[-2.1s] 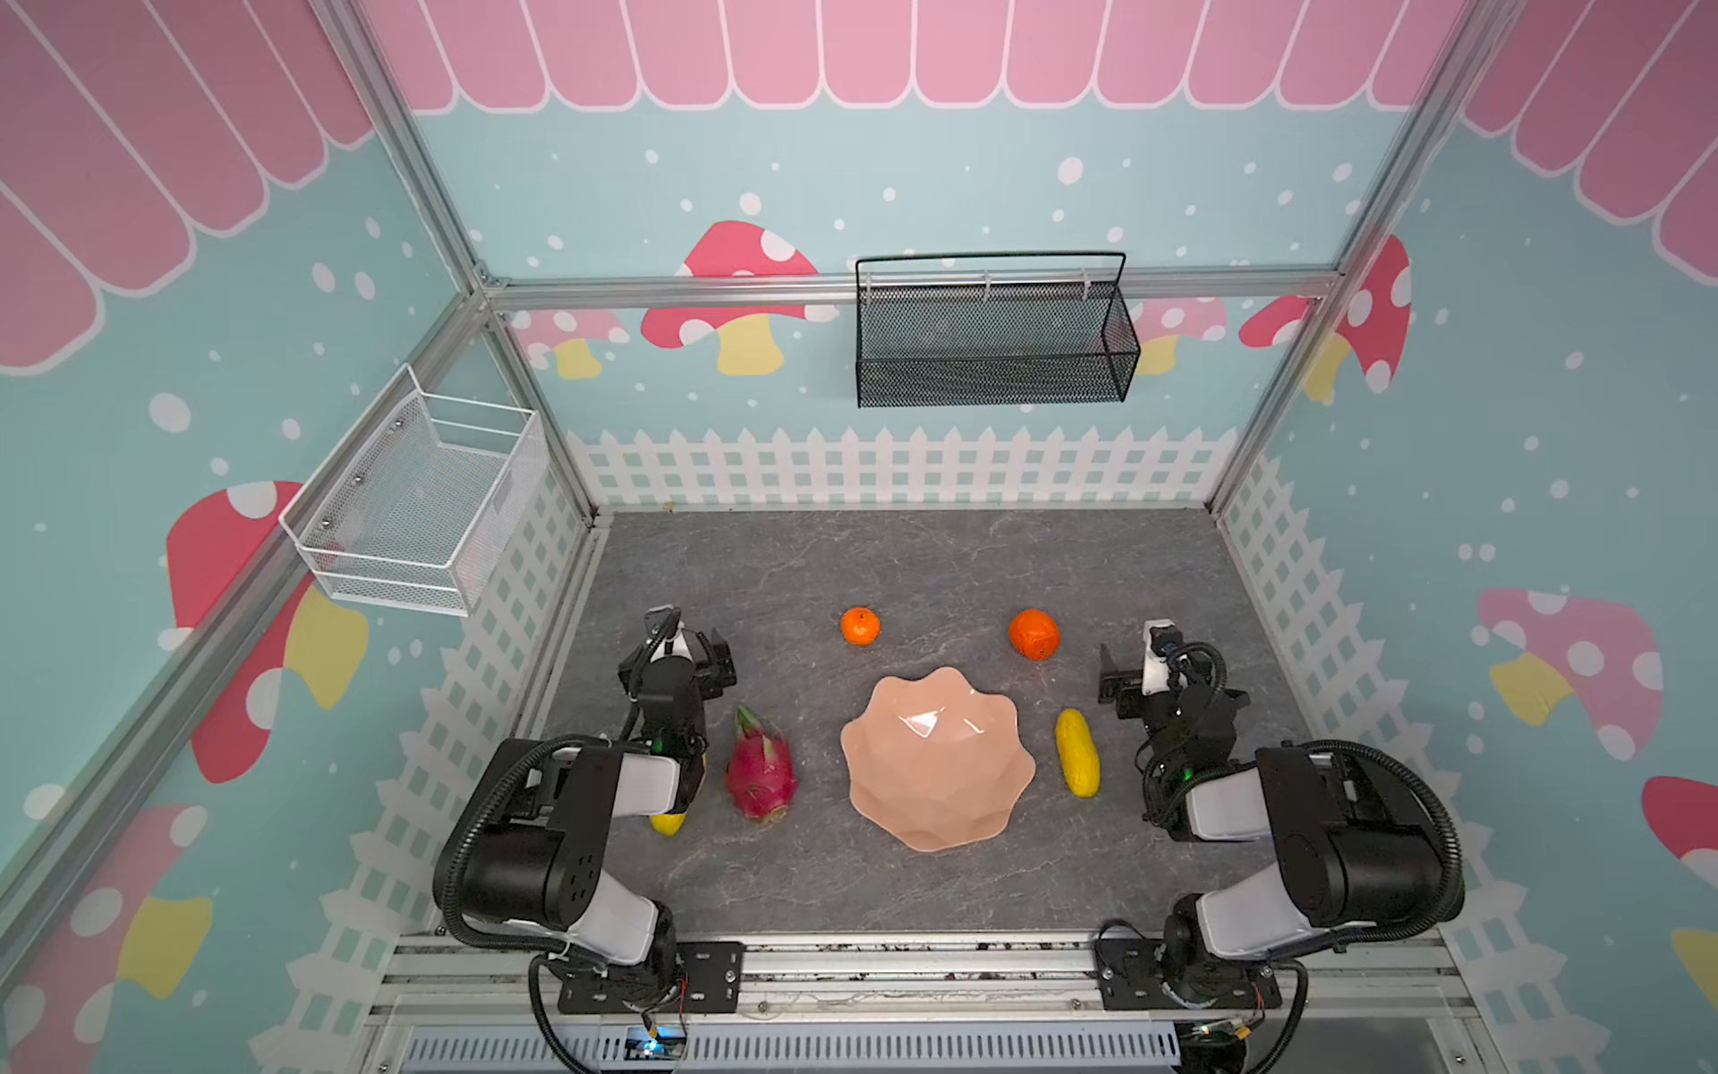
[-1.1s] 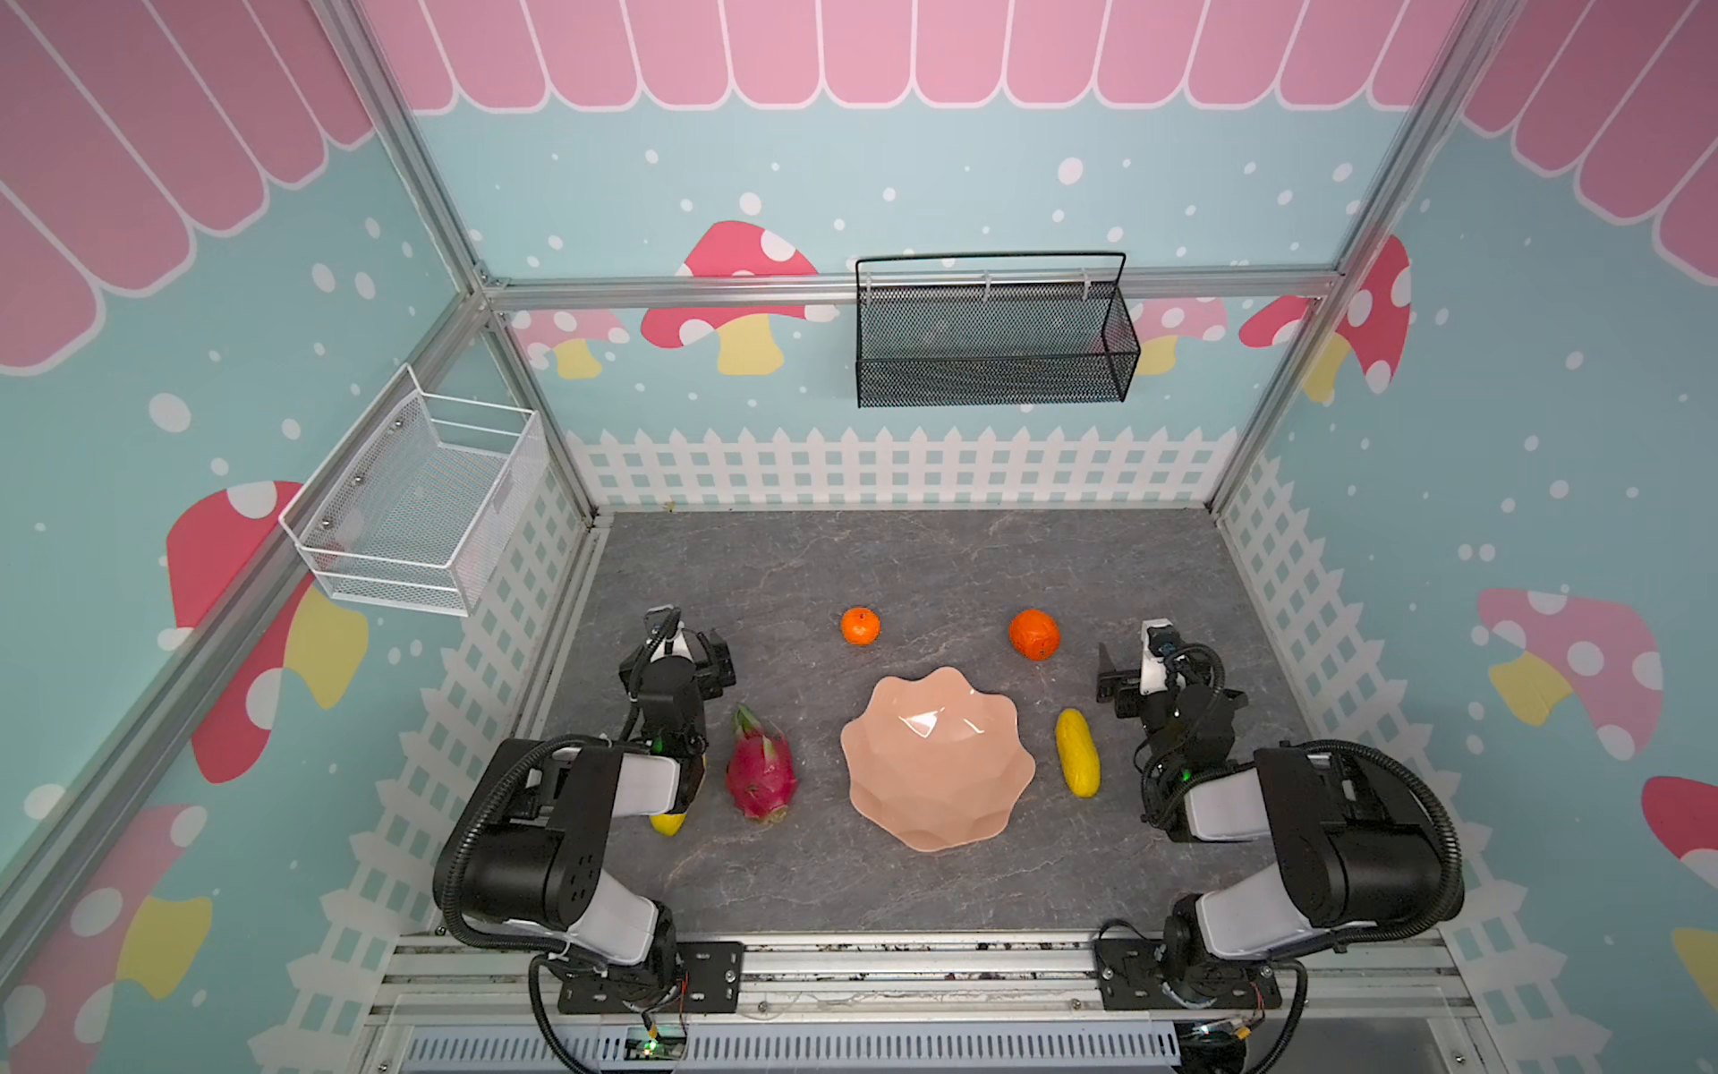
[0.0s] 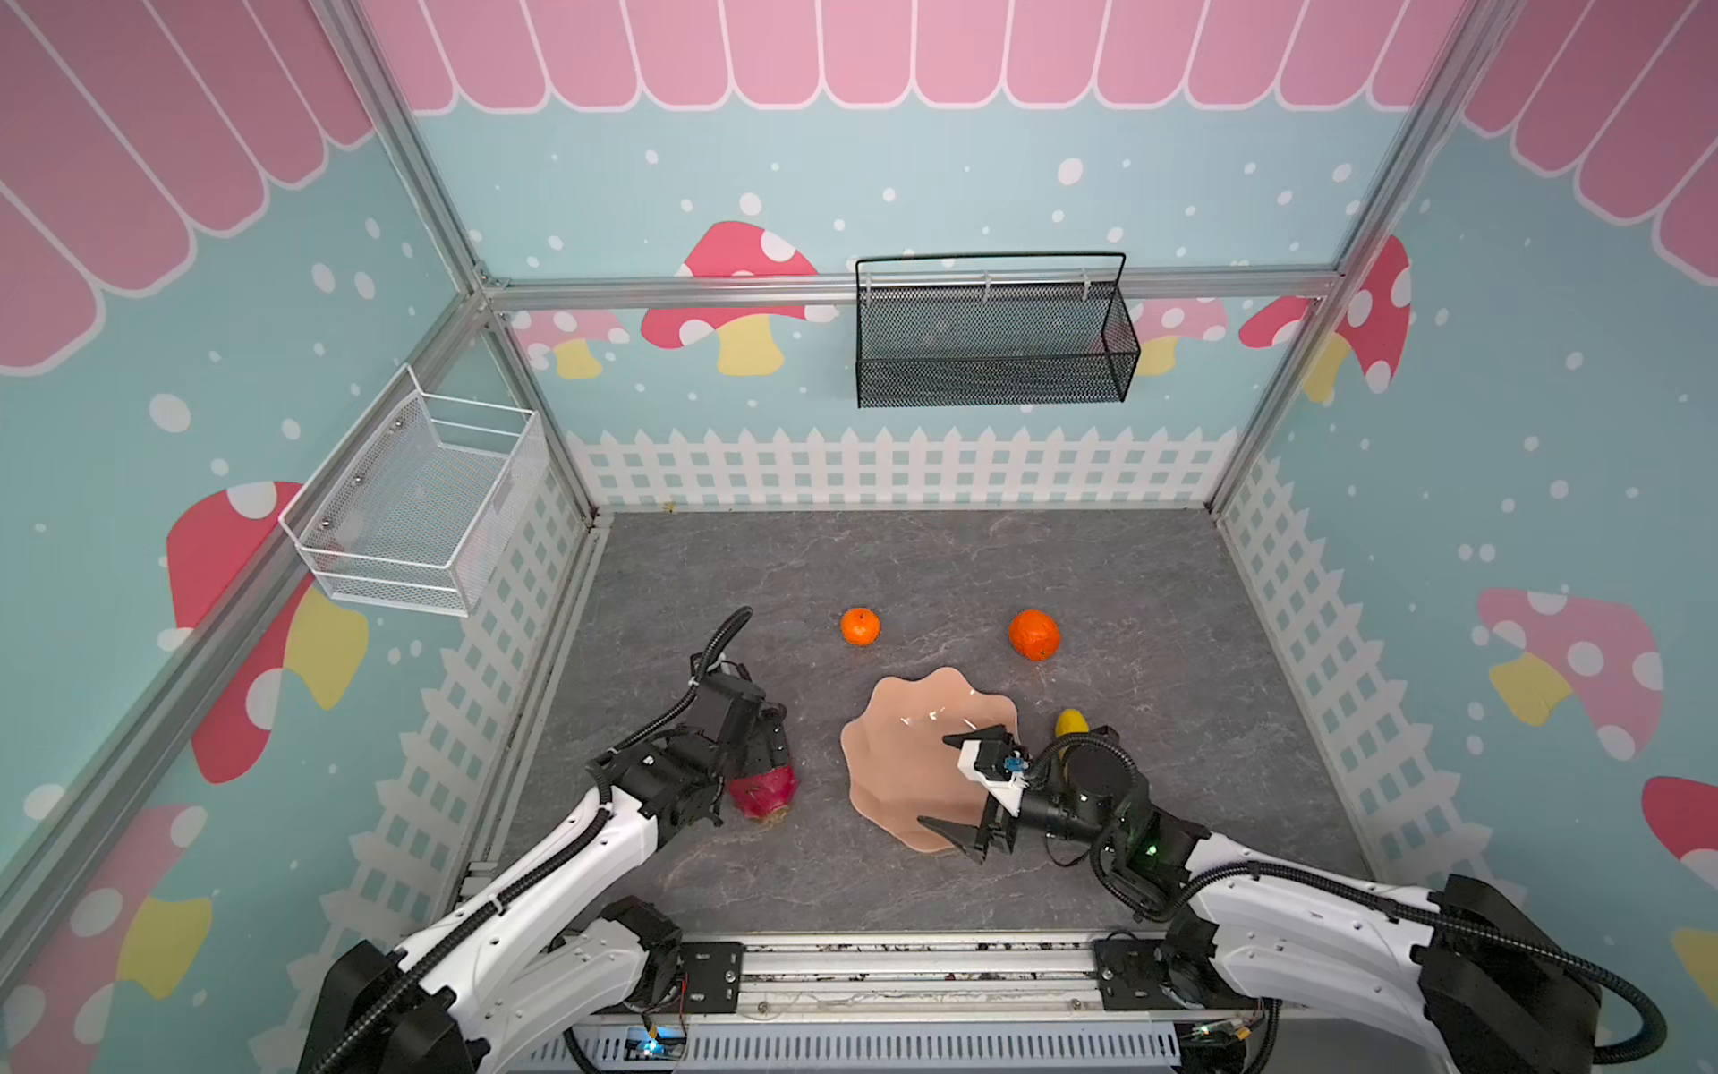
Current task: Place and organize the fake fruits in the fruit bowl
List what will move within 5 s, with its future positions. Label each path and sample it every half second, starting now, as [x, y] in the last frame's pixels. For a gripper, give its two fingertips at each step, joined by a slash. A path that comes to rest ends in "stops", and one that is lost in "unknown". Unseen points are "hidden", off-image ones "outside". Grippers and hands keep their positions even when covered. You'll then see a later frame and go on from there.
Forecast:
pink dragon fruit: [760, 768] [765, 771] [768, 728] [901, 730] [934, 757] stops
robot's left gripper: [709, 739]/[774, 727] [735, 760]/[786, 750] [737, 713]/[778, 703] [888, 696]/[930, 702] [922, 724]/[962, 733] [927, 734]/[966, 743] [903, 744]/[960, 759] [897, 701]/[963, 724] [859, 716]/[924, 742] [845, 712]/[910, 736] [829, 715]/[894, 736]
robot's right gripper: [921, 819]/[944, 749] [928, 823]/[951, 749] [960, 757]/[1000, 703] [960, 765]/[994, 716] [966, 763]/[999, 712] [965, 761]/[1000, 712] [966, 756]/[1004, 710] [1013, 647]/[1070, 642] [1014, 654]/[1069, 651] [1016, 643]/[1048, 640] [1004, 618]/[1056, 608]

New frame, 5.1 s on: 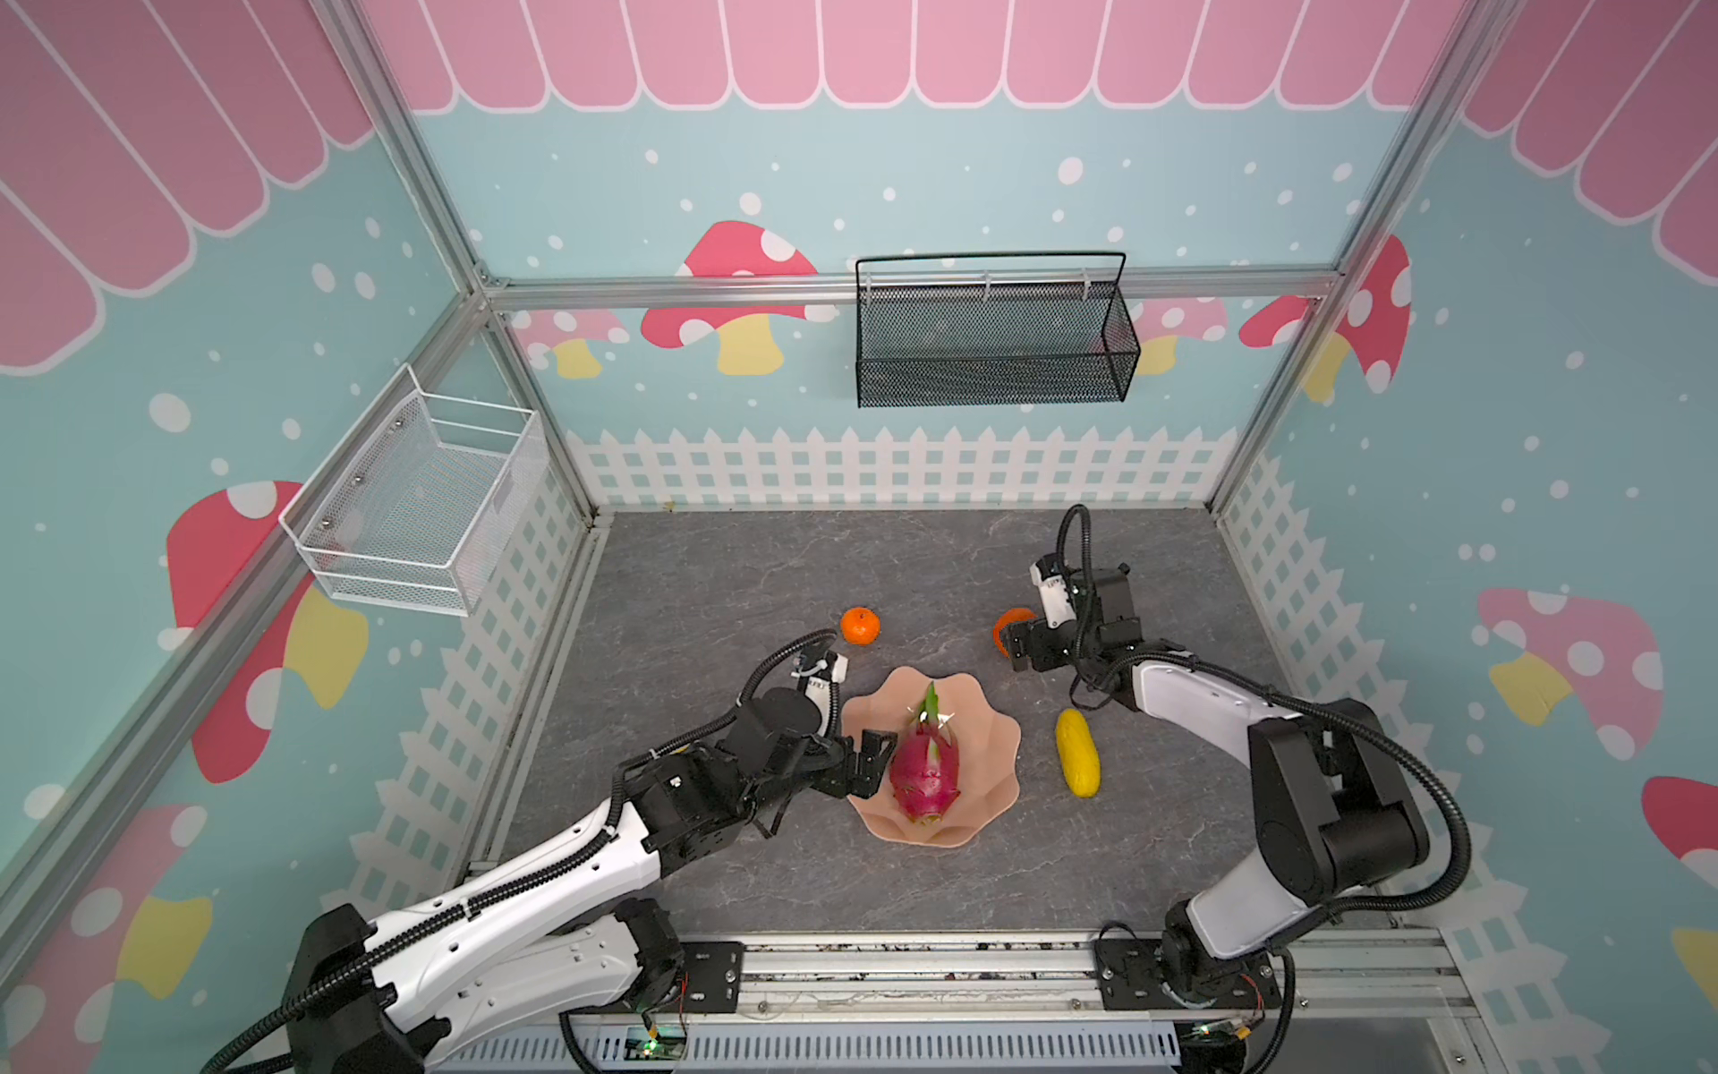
large orange: [1017, 634] [1020, 634] [999, 674] [980, 706] [969, 727] [969, 730] hidden [964, 733] stops
long yellow fruit: hidden hidden hidden hidden hidden [676, 787] [696, 782] [781, 729] [850, 699] [878, 720] [879, 718]
robot's left gripper: [827, 718]/[892, 739] [824, 716]/[889, 737] [822, 719]/[886, 739] [825, 722]/[889, 741] [778, 707]/[849, 717] [646, 757]/[711, 730] [671, 791]/[721, 769] [761, 713]/[795, 708] [848, 692]/[879, 702] [863, 709]/[894, 725] [858, 708]/[895, 727]
robot's right gripper: [1002, 632]/[1057, 624] [1006, 635]/[1041, 631] [991, 677]/[1016, 672] [974, 724]/[999, 720] [965, 709]/[997, 702] [889, 735]/[918, 692] [857, 800]/[878, 748] [930, 751]/[964, 721] [961, 766]/[995, 736] [961, 768]/[997, 742] [989, 748]/[1039, 737]

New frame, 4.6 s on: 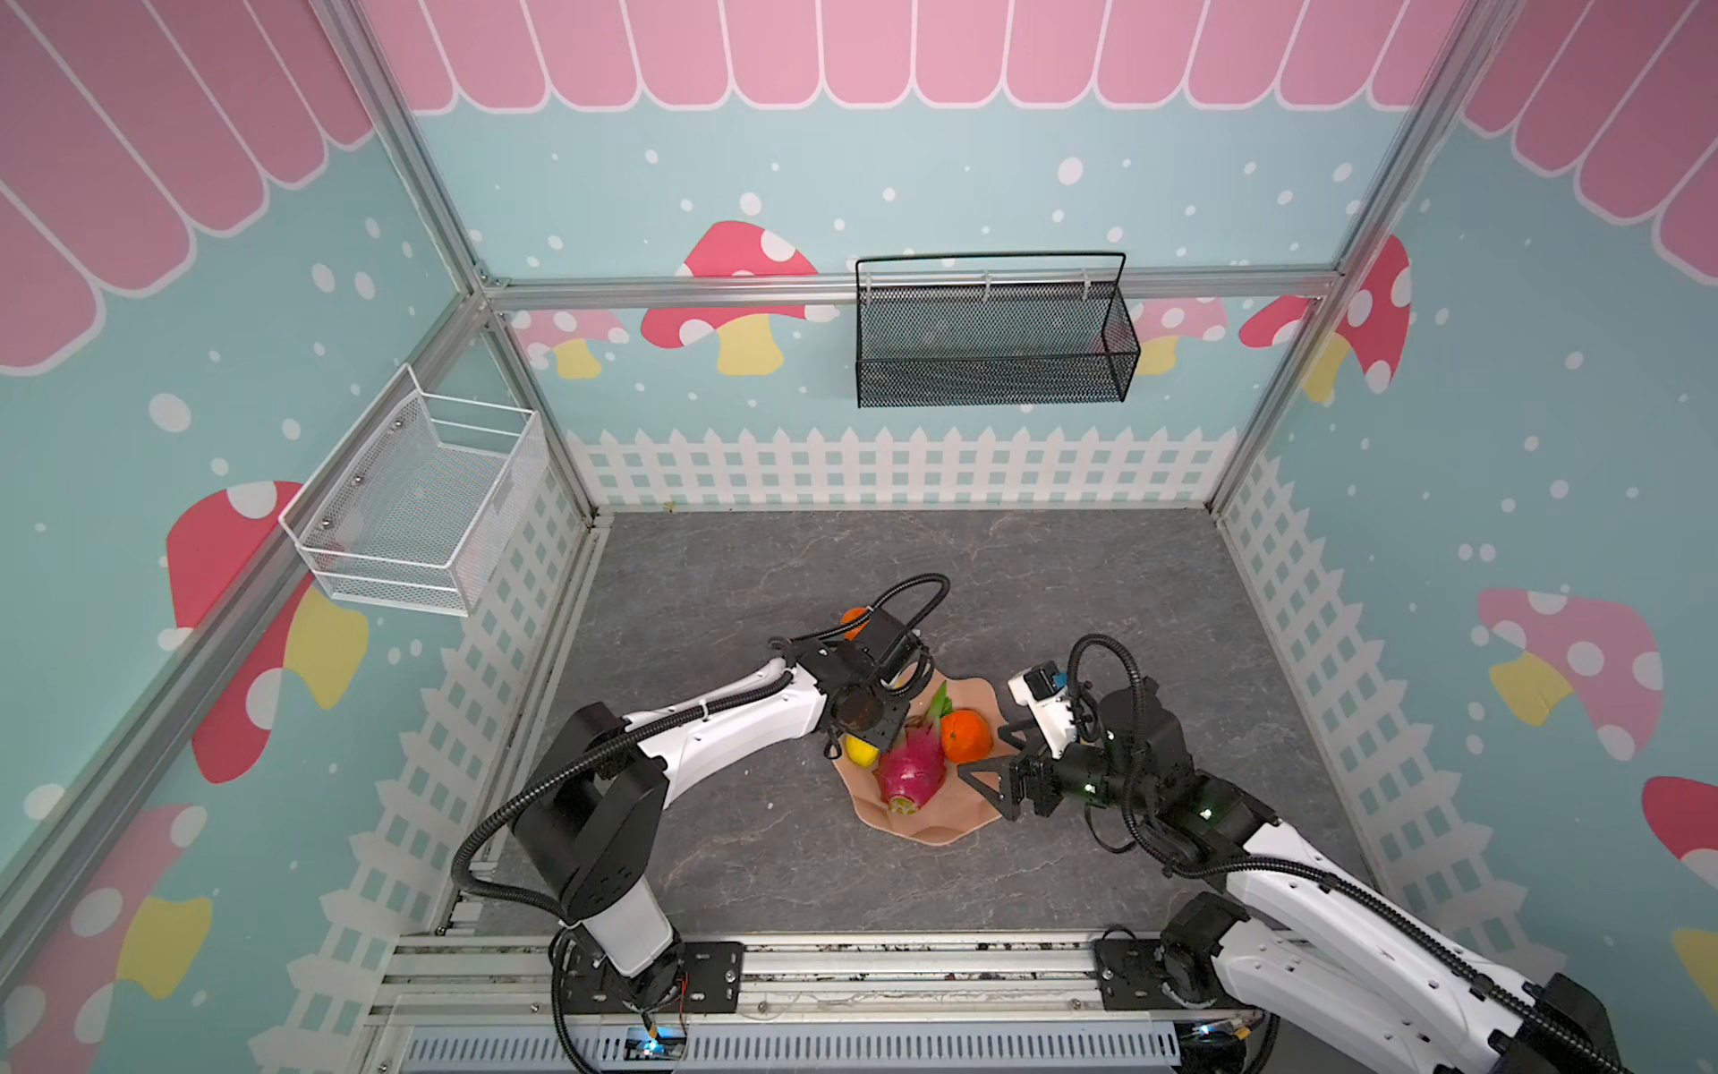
long yellow fruit: [1076, 752] [1076, 752] [1076, 752] [1062, 724] [1025, 721] [975, 768] [968, 780] stops
robot's left gripper: [861, 710]/[893, 727] [858, 706]/[895, 726] [848, 688]/[909, 720] [840, 710]/[897, 746] [831, 701]/[892, 727] [823, 697]/[887, 720] [824, 698]/[888, 721] [825, 669]/[892, 689] [832, 611]/[886, 613] [847, 606]/[891, 608] [844, 620]/[886, 624]
robot's right gripper: [961, 768]/[998, 742] [1003, 738]/[1058, 733] [1045, 745]/[1107, 754] [1061, 759]/[1094, 764] [1002, 735]/[1022, 733] [974, 785]/[994, 780] [966, 790]/[994, 783] [956, 774]/[997, 763] [926, 712]/[979, 687] stops

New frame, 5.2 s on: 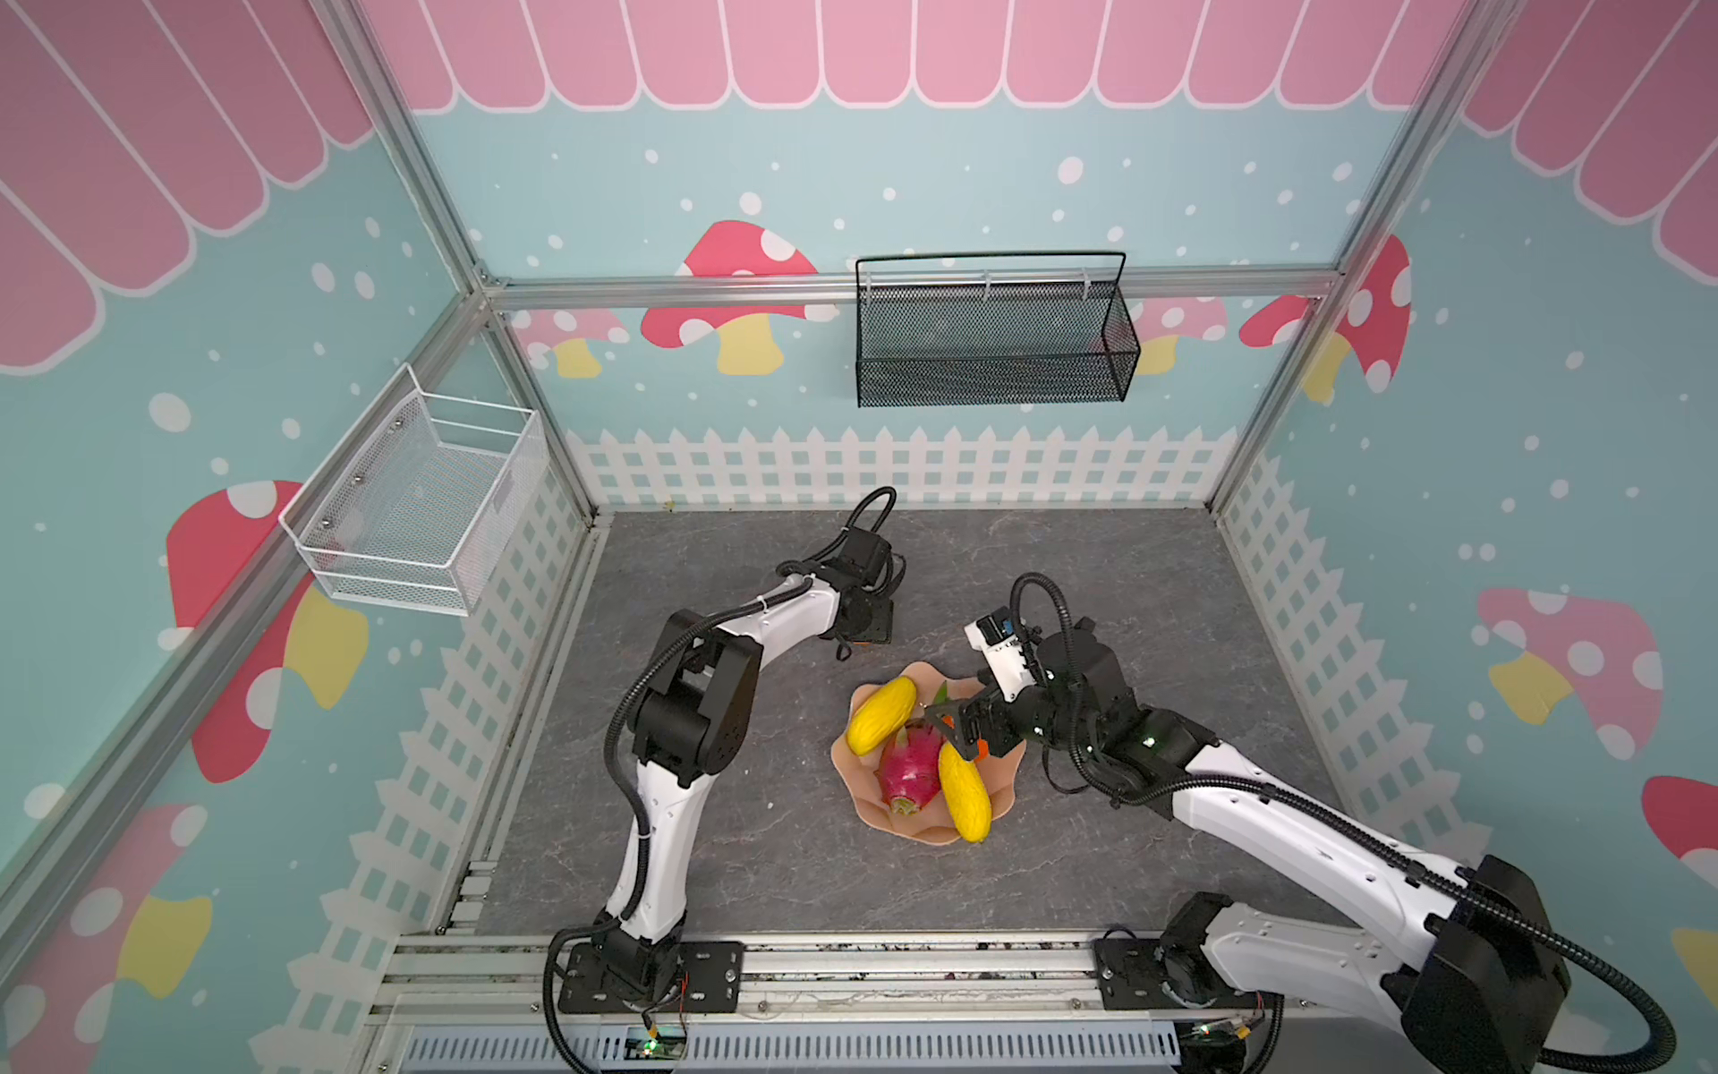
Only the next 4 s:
robot's left gripper: [845, 625]/[882, 628] [850, 613]/[887, 617] [912, 653]/[949, 668] [917, 676]/[956, 696] [912, 673]/[963, 699] [873, 627]/[939, 654] [597, 703]/[668, 677] [632, 663]/[697, 644] [638, 645]/[703, 629]
robot's right gripper: [928, 710]/[977, 684] [964, 731]/[1014, 714] [974, 735]/[1022, 717] [979, 736]/[1028, 718] [978, 737]/[1027, 720] [988, 699]/[1039, 690] [1126, 649]/[1180, 674] [1113, 656]/[1176, 658] [1100, 653]/[1163, 648]

